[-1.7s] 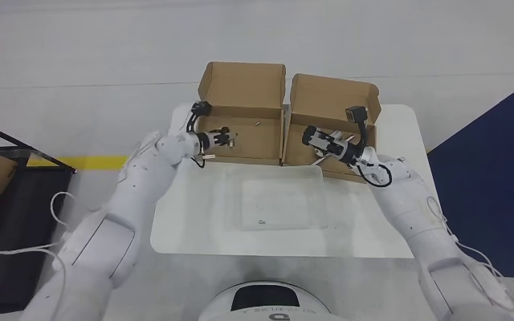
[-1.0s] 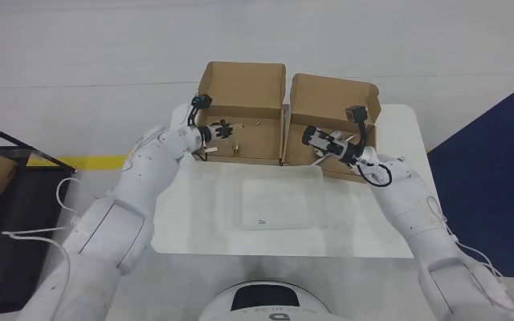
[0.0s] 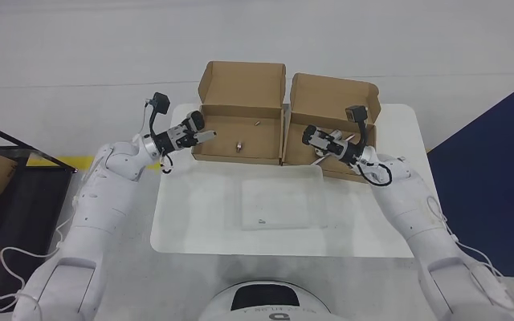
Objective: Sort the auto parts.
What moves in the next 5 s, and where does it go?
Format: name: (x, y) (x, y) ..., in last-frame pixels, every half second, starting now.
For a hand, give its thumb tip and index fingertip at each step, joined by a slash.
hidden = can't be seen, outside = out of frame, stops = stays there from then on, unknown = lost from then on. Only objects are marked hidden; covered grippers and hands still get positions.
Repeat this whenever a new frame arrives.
right robot hand: (309, 140)/(306, 136) (283, 174)/(293, 169) (266, 194)/(281, 189) (260, 205)/(272, 202) (260, 210)/(268, 207) (261, 214)/(266, 209) (260, 219)/(264, 214) (258, 218)/(263, 220) (257, 221)/(263, 222) (258, 219)/(263, 219) (259, 217)/(264, 218)

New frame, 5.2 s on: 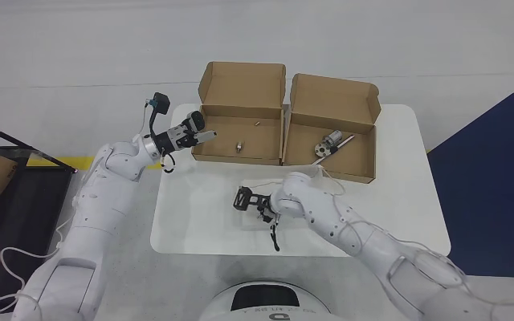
small metal pin: hidden (259, 212) hidden (258, 214) (255, 203) (279, 156) (286, 152) (320, 116) (336, 99) (341, 87) (343, 83)
right robot hand: (259, 217)/(264, 218) (257, 211)/(261, 213) (258, 217)/(263, 217) (256, 213)/(260, 215) (253, 202)/(258, 205) (278, 156)/(283, 154) (284, 153)/(289, 150) (319, 118)/(323, 115) (335, 101)/(337, 99) (339, 89)/(343, 87) (341, 85)/(346, 83)

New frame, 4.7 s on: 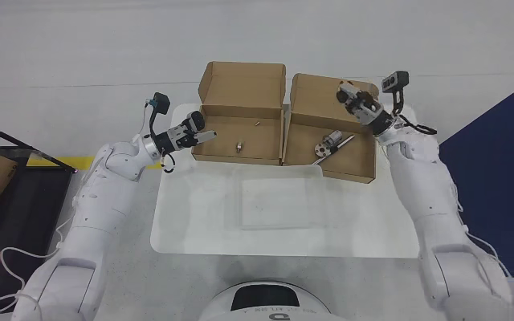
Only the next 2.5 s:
small metal pin: (342, 82) (344, 84) (310, 101) (255, 129) (247, 136) (242, 136)
right robot hand: (340, 84)/(345, 82) (342, 86)/(347, 84) (309, 101)/(313, 102) (254, 127)/(257, 131) (247, 136)/(249, 139) (243, 137)/(245, 140)

